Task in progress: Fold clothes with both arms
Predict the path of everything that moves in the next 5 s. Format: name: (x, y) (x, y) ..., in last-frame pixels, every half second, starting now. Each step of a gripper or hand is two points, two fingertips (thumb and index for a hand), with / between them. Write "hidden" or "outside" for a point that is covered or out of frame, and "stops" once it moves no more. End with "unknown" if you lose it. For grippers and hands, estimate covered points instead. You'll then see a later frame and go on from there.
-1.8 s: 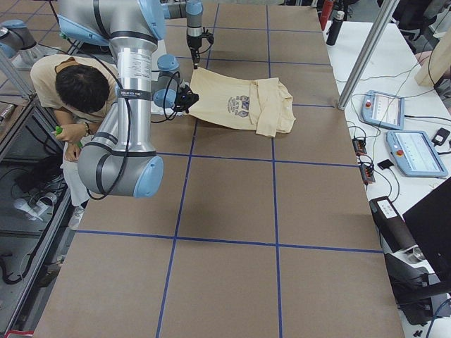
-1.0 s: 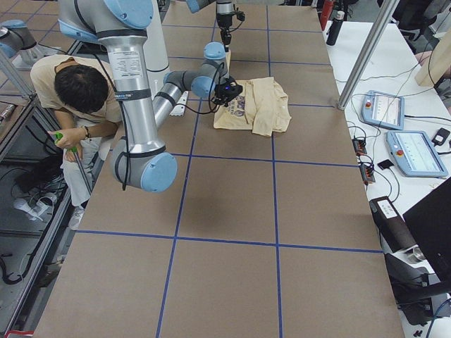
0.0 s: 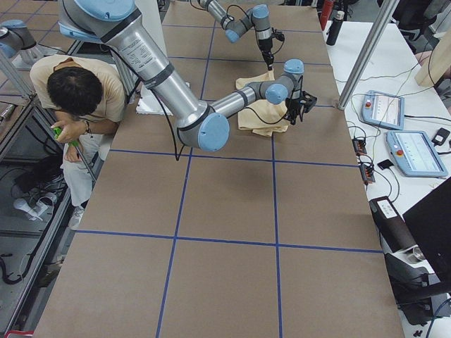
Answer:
green-handled reacher stick: (83, 163) (87, 157) (89, 155) (89, 155) (89, 155) (89, 156) (88, 154) (85, 157) (82, 161) stops
hand on the right: (55, 126)/(57, 136) (59, 122)/(60, 131) (59, 123)/(60, 131) (56, 125)/(58, 133) (57, 121)/(60, 131) (63, 114)/(65, 126) (70, 113)/(72, 123) (73, 110)/(75, 118) (75, 106)/(77, 115) stops
robot's left gripper: (270, 71)/(270, 71) (278, 75)/(278, 75) (279, 74)/(279, 74) (277, 72)/(280, 75) (276, 66)/(279, 69) (272, 61)/(275, 64) stops
robot's right gripper: (293, 125)/(293, 125) (294, 129)/(294, 129) (294, 127)/(294, 127) (295, 124)/(292, 127) (291, 112)/(282, 124) (264, 113)/(253, 125) (251, 118)/(239, 129) (245, 119)/(234, 129) (246, 121)/(237, 129) (246, 123)/(238, 129) (243, 125)/(242, 126)

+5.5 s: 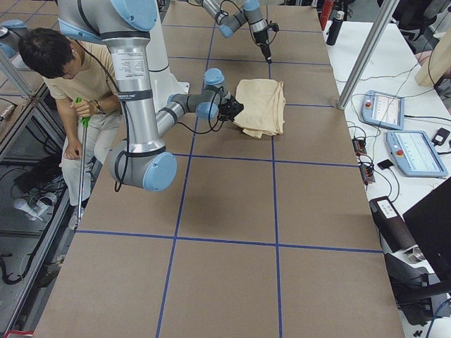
pale yellow T-shirt: (259, 107) (243, 110) (227, 113) (224, 114) (224, 114) (224, 114) (224, 114) (226, 112) (240, 102) (249, 94) (249, 94)
green-handled reacher stick: (83, 159) (84, 159) (85, 159) (88, 157) (91, 155) (89, 158) (88, 158) (90, 155) (89, 155) (89, 153) (93, 147)
hand on the right: (74, 104)/(76, 111) (76, 104)/(78, 112) (77, 104)/(80, 112) (74, 110)/(75, 118) (69, 117)/(69, 125) (73, 114)/(73, 121) (80, 107)/(80, 114) (84, 103)/(83, 111) (83, 103)/(83, 110) (81, 102)/(81, 110) (73, 103)/(73, 111)
robot's left gripper: (268, 62)/(270, 64) (254, 60)/(256, 60) (230, 62)/(233, 64) (224, 75)/(227, 78) (229, 82)/(232, 86) (230, 85)/(232, 89) (230, 87)/(232, 90) (233, 87)/(233, 88) (250, 81)/(250, 81) (274, 71)/(274, 73) (274, 65)/(276, 69)
robot's right gripper: (233, 121)/(233, 121) (192, 111)/(192, 112) (183, 105)/(176, 111) (223, 99)/(210, 110) (237, 102)/(224, 113) (239, 103)/(227, 114) (239, 104)/(227, 115) (239, 106)/(227, 117) (240, 107)/(228, 117) (235, 105)/(223, 115) (223, 99)/(211, 109)

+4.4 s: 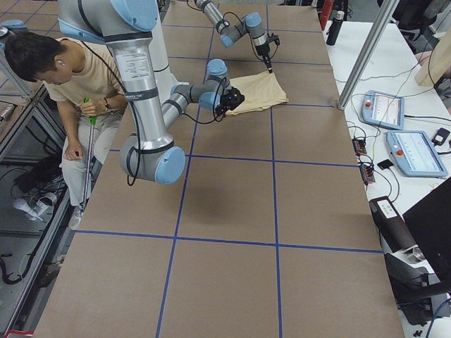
pale yellow T-shirt: (249, 94) (249, 94) (249, 94) (249, 94) (249, 94) (249, 94) (248, 95) (247, 95) (245, 95) (239, 96) (239, 96)
green-handled reacher stick: (88, 155) (92, 148) (95, 142) stops
hand on the right: (82, 102)/(82, 110) (75, 102)/(75, 111) (68, 103)/(68, 111) (66, 105)/(67, 113) (64, 106)/(65, 114) (62, 108)/(63, 115) (62, 107)/(63, 115) (62, 107)/(63, 115) stops
robot's left gripper: (270, 73)/(270, 73) (275, 68)/(277, 71) (271, 61)/(272, 64) (270, 60)/(271, 64) (269, 61)/(271, 64) (269, 60)/(271, 63) (263, 53)/(264, 56) (261, 51)/(262, 54) (253, 55)/(256, 58) (225, 64)/(230, 66) (198, 76)/(205, 78)
robot's right gripper: (237, 106)/(225, 116) (227, 100)/(215, 110) (218, 101)/(205, 109) (222, 102)/(208, 110) (223, 105)/(212, 111) (223, 104)/(213, 110) (221, 104)/(216, 106) (219, 106)/(218, 106) (211, 104)/(210, 105) (205, 103)/(205, 103) (206, 103)/(205, 104)

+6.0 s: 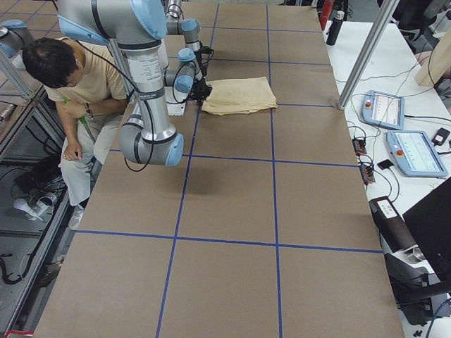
pale yellow T-shirt: (239, 96) (239, 96) (239, 96) (239, 95) (243, 94) (249, 94) (255, 94) (258, 93) stops
hand on the left: (82, 154)/(78, 161) (82, 154)/(78, 161) (82, 154)/(78, 161) (82, 154)/(78, 161) (74, 146)/(70, 153) (64, 136)/(59, 142) (54, 126)/(49, 132) (67, 86)/(62, 84) (74, 73)/(69, 69) (76, 76)/(72, 75) (76, 111)/(72, 113)
hand on the right: (65, 103)/(66, 111) (69, 106)/(70, 115) (72, 110)/(73, 118) (68, 110)/(69, 118) (66, 111)/(66, 119) (65, 113)/(65, 120) (63, 114)/(63, 122) (64, 114)/(63, 121) (66, 113)/(64, 120) stops
robot's left gripper: (197, 82)/(204, 83) (198, 83)/(203, 85) (200, 85)/(200, 85) (199, 78)/(200, 78) (220, 66)/(220, 66) (244, 68)/(244, 68) (260, 66)/(260, 66) (265, 68)/(265, 68) (267, 64)/(272, 66) (267, 58)/(273, 60) (264, 42)/(264, 46)
robot's right gripper: (206, 103)/(205, 103) (206, 103)/(206, 103) (206, 102)/(206, 103) (207, 101)/(207, 102) (226, 91)/(226, 91) (251, 94)/(251, 94) (269, 90)/(269, 90) (276, 91)/(276, 91) (288, 87)/(277, 94) (295, 95)/(283, 105) (297, 120)/(288, 132)

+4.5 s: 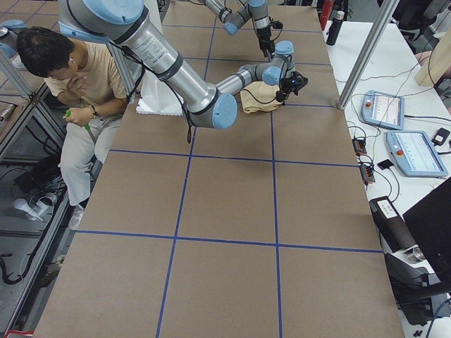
hand on the left: (76, 76)/(72, 75) (76, 111)/(72, 113) (77, 146)/(71, 152) outside outside outside outside outside outside outside outside
robot's left gripper: (266, 58)/(273, 60) (264, 42)/(264, 46) (267, 18)/(262, 23) (270, 1)/(262, 8) outside/(262, 3) outside/(260, 2) outside/(260, 1) stops
robot's right gripper: (295, 95)/(283, 105) (297, 120)/(288, 132) (296, 154)/(293, 172) (287, 191)/(287, 212) (265, 212)/(267, 237) (257, 203)/(259, 227) (258, 197)/(262, 221) (253, 204)/(256, 228) (253, 208)/(254, 232) stops

